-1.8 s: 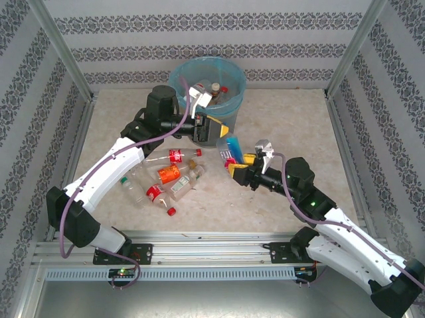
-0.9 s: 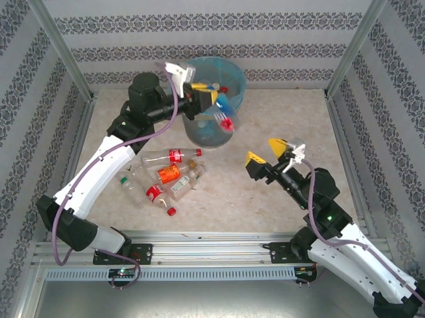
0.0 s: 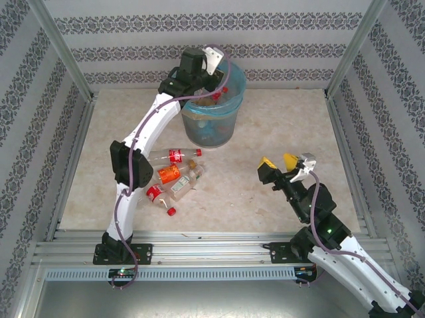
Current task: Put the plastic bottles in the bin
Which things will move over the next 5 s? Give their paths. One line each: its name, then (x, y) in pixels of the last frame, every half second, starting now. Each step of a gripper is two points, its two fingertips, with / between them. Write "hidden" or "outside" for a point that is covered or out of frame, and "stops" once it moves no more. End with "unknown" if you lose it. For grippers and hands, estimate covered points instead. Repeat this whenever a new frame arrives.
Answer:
blue-label bottle with blue cap: (215, 87) (216, 87) (219, 92) (225, 98) stops
robot's left gripper: (213, 70)/(218, 73) (216, 71)/(224, 77) (220, 60)/(230, 68) (224, 83)/(224, 83) (227, 86)/(227, 86) (202, 79)/(207, 82) (157, 120)/(168, 124) (145, 126)/(157, 130) stops
robot's right gripper: (263, 158)/(282, 155) (261, 159)/(279, 158) (255, 159)/(273, 158) (252, 158)/(270, 157) (252, 158)/(270, 157) (216, 158)/(233, 149) (191, 169)/(209, 167) (187, 174)/(203, 180) (189, 167)/(199, 173) (187, 169)/(204, 177) (182, 177)/(202, 185)

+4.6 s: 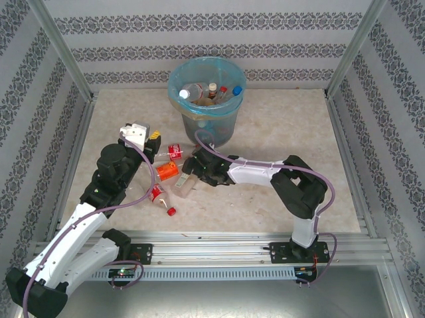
clear bottle with white cap and green neck band: (189, 179) (190, 181) (195, 182) (203, 182) (209, 182) (215, 181) (221, 180) (222, 182) (221, 181) (219, 178) (215, 172)
robot's left gripper: (144, 127)/(157, 131) (145, 127)/(157, 132) (146, 128)/(158, 132) (152, 129)/(165, 133) (149, 126)/(163, 132) (154, 127)/(167, 133) (155, 128)/(169, 134) (152, 126)/(166, 133) (154, 129)/(168, 135) stops
robot's right gripper: (187, 169)/(204, 177) (182, 177)/(202, 186) (194, 175)/(210, 182) (188, 173)/(211, 178) (189, 178)/(211, 181) (206, 180)/(230, 181) (207, 185)/(230, 177) (219, 185)/(235, 168) (223, 190)/(233, 176) (223, 188)/(232, 176) (224, 187)/(231, 177)

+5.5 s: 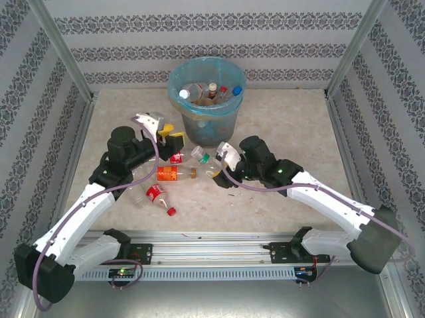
clear bottle with white cap and green neck band: (211, 166) (209, 160) (207, 157) (207, 153) (206, 151) (200, 117) (203, 93) (208, 85) (210, 89) stops
robot's left gripper: (173, 127)/(184, 134) (191, 133)/(196, 137) (193, 133)/(198, 139) (193, 134)/(199, 140) (194, 135)/(198, 139) (186, 101)/(191, 106) (188, 60)/(197, 64) (204, 69)/(211, 74) (207, 69)/(216, 76) (209, 51)/(219, 58) (187, 75)/(198, 80)
robot's right gripper: (214, 176)/(220, 166) (209, 170)/(215, 160) (205, 168)/(211, 158) (203, 164)/(209, 154) (202, 164)/(209, 154) (216, 151)/(234, 134) (234, 151)/(256, 135) (236, 158)/(257, 143) (232, 161)/(253, 147) (233, 159)/(254, 145) (216, 164)/(232, 148)

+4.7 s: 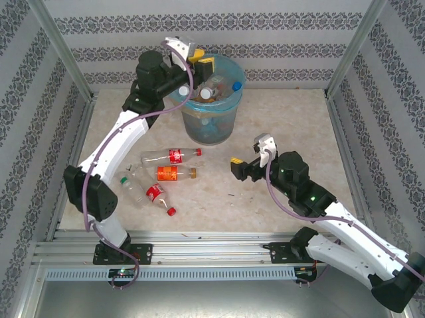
orange-label bottle: (171, 173) (171, 173) (171, 173) (172, 174) (176, 176) (183, 166) (190, 153) (196, 142) (195, 139) (197, 121) (195, 85)
robot's left gripper: (203, 53)/(213, 60) (174, 92)/(186, 96) (143, 126)/(156, 129) (117, 123)/(132, 123) (120, 123)/(137, 123) (145, 122)/(164, 128) (175, 122)/(184, 129) (186, 124)/(190, 133) (186, 124)/(189, 129) (182, 105)/(186, 109) (178, 73)/(186, 77)
robot's right gripper: (232, 158)/(253, 145) (196, 179)/(207, 158) (175, 186)/(181, 168) (171, 182)/(176, 164) (178, 183)/(181, 171) (192, 178)/(197, 166) (192, 155)/(200, 143) (191, 152)/(198, 140) (189, 152)/(199, 137) (201, 152)/(219, 130) (229, 151)/(253, 134)

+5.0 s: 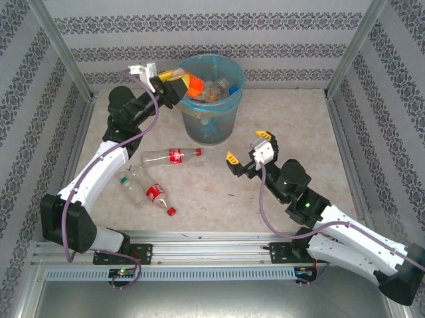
orange-label bottle: (195, 85) (204, 77) (210, 76) (212, 78) stops
robot's left gripper: (178, 73)/(187, 76) (197, 63)/(210, 68) (203, 59)/(216, 65) (210, 62)/(222, 68) (217, 60)/(234, 69) (221, 64)/(226, 66) (213, 70)/(217, 72) (205, 60)/(217, 63) (151, 103)/(169, 107) (117, 123)/(135, 123) (118, 124)/(135, 123)
robot's right gripper: (229, 151)/(254, 134) (251, 147)/(277, 138) (246, 149)/(271, 139) (243, 150)/(267, 140) (244, 150)/(268, 140) (245, 150)/(269, 141) (244, 151)/(267, 142) (226, 151)/(247, 138) (178, 178)/(188, 158) (171, 165)/(180, 146) (172, 170)/(178, 153)

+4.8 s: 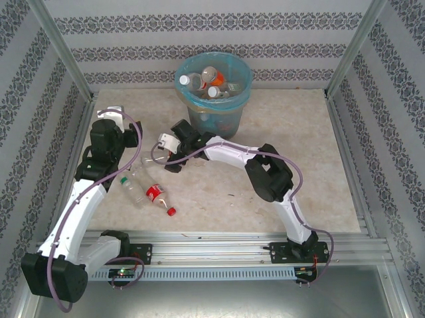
cola bottle with red cap: (170, 156) (171, 162) (177, 157) (184, 150) (190, 137) (190, 134) (190, 131) (203, 100) (218, 63) (220, 69) (221, 76)
robot's left gripper: (117, 124)/(135, 123) (119, 125)/(136, 124) (119, 123)/(137, 122) (136, 111)/(159, 117) (155, 106)/(167, 112) (166, 106)/(171, 110) (169, 105)/(172, 109) (151, 57)/(158, 59) (201, 38)/(214, 44) (225, 52)/(236, 60) (225, 57)/(236, 66)
robot's right gripper: (168, 165)/(175, 146) (176, 171)/(181, 158) (185, 170)/(189, 159) (188, 160)/(195, 149) (193, 148)/(200, 137) (192, 147)/(200, 136) (191, 148)/(203, 133) (222, 137)/(248, 119) (254, 143)/(283, 131) (252, 144)/(279, 135) (250, 145)/(277, 136)

